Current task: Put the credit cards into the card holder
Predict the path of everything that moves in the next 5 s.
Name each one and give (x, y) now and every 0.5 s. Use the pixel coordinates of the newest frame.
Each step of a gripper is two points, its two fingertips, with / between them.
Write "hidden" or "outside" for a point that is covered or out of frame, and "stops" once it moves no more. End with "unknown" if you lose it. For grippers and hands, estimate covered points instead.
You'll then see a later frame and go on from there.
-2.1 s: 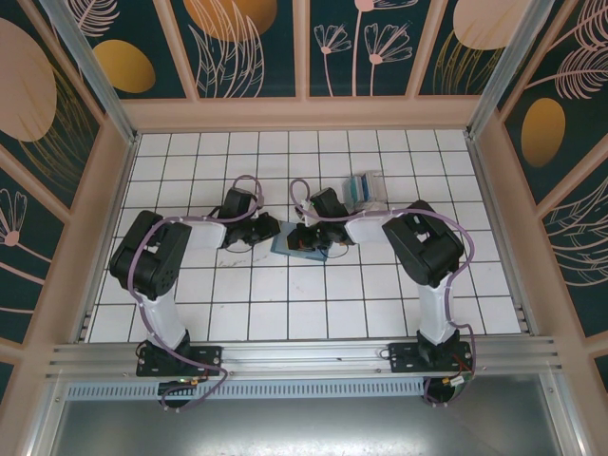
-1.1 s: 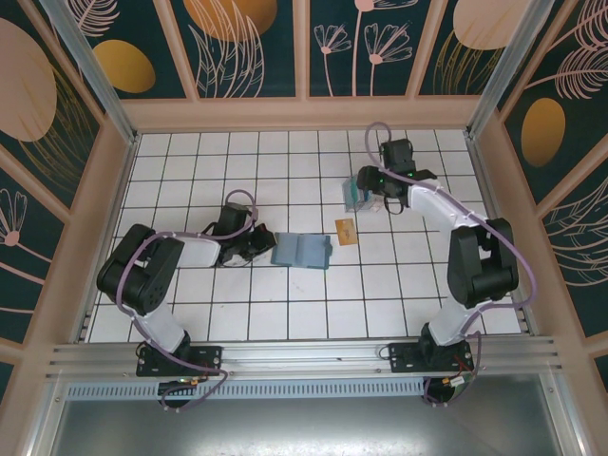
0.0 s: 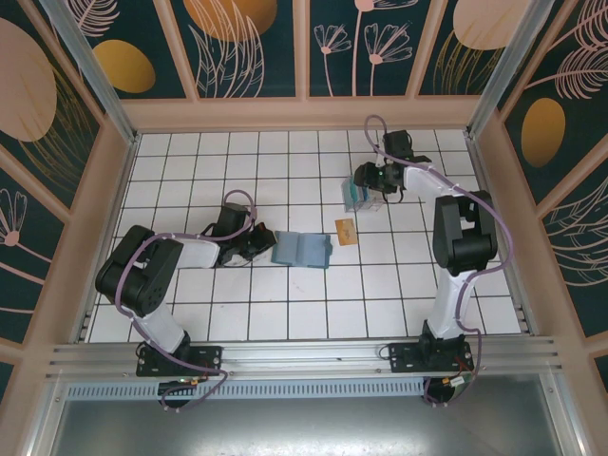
orange credit card: hidden hidden (362, 186) (366, 185) (365, 192) (317, 241) (309, 251) (310, 250) (308, 248) (304, 247) (301, 247)
blue credit card: (365, 189) (357, 189) stops
robot's right gripper: (358, 181)/(372, 184) (355, 183)/(366, 185) (361, 183)/(364, 184) (365, 182)/(365, 182) (374, 185)/(374, 185) (314, 244)/(314, 244) (312, 248)/(312, 248) (315, 245)/(315, 245) (313, 244)/(313, 244) stops

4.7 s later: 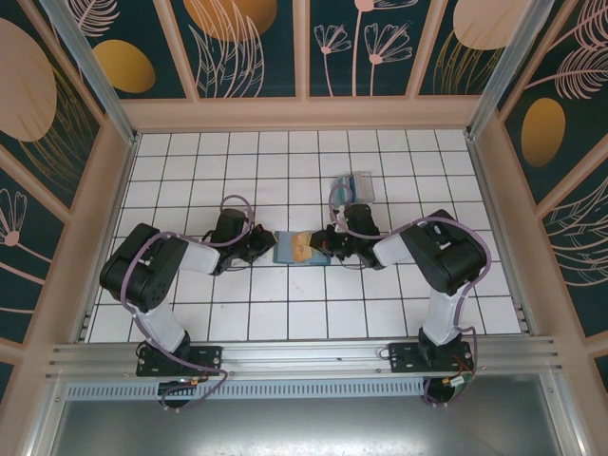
robot's right gripper: (308, 243)/(308, 243) (307, 244)/(307, 244) (302, 242)/(308, 246) (309, 247)/(309, 247) (308, 246)/(310, 247) (298, 244)/(307, 244) (301, 248)/(311, 246) (301, 243)/(308, 242) (297, 244)/(305, 244) (306, 253)/(318, 252) (304, 254)/(313, 253)

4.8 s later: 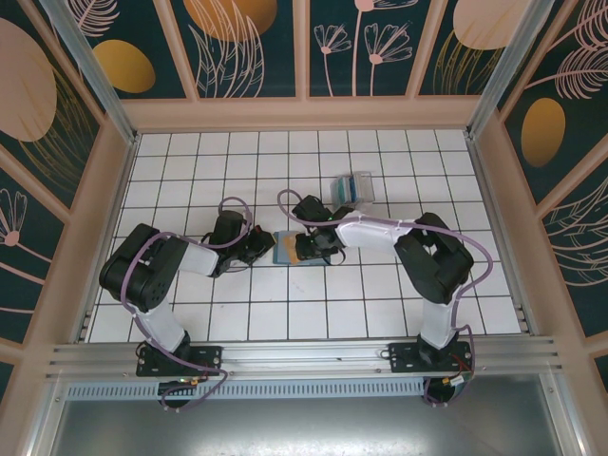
robot's right gripper: (303, 254)/(312, 253) (302, 254)/(309, 255) (306, 253)/(307, 253) (310, 255)/(310, 255) (305, 253)/(305, 253) (301, 255)/(302, 256) (293, 250)/(300, 253) (290, 251)/(300, 253) (291, 247)/(301, 247) (289, 244)/(300, 244) (312, 250)/(325, 250)

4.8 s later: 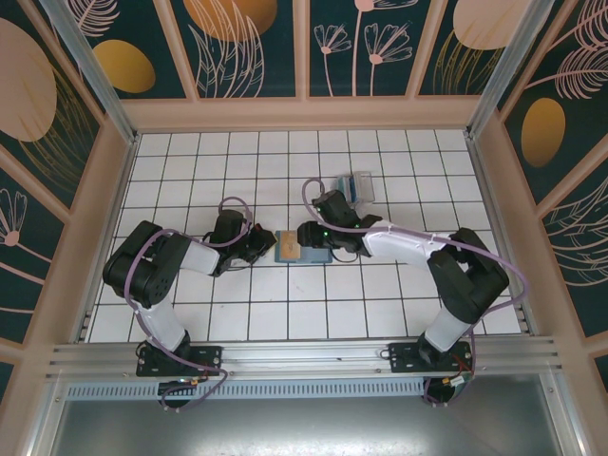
robot's right gripper: (301, 236)/(314, 237) (314, 251)/(326, 252) (310, 252)/(318, 252) (303, 248)/(309, 249) (285, 241)/(291, 242) (284, 243)/(292, 246) (288, 240)/(295, 244) (290, 243)/(292, 245) (292, 241)/(298, 244) (334, 187)/(348, 190) (351, 181)/(370, 184)

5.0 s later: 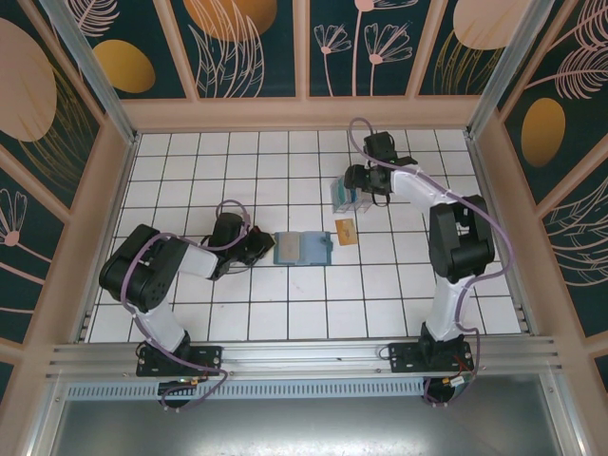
robot's right gripper: (351, 182)/(370, 185) (345, 187)/(359, 190) (345, 188)/(356, 191) (350, 184)/(358, 186) (355, 185)/(355, 185) (357, 185)/(358, 186) (356, 186)/(360, 187) stops

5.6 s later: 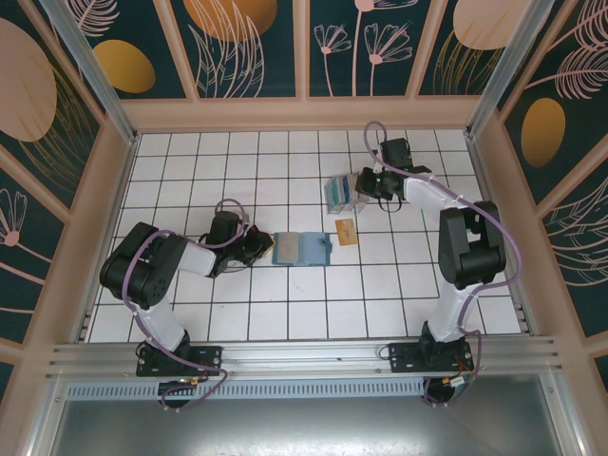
blue credit card: (347, 189) (347, 189) (347, 189) (347, 189) (347, 189) (348, 189) (351, 189) (340, 204) (306, 253) stops
robot's right gripper: (359, 187)/(361, 187) (360, 187)/(360, 187) (359, 188)/(361, 188) (357, 186)/(362, 188) (358, 188)/(358, 188) (360, 185)/(360, 185) (367, 182)/(367, 183) (335, 209)/(335, 209) (313, 246)/(313, 246) (314, 253)/(315, 253) (313, 248)/(313, 248)

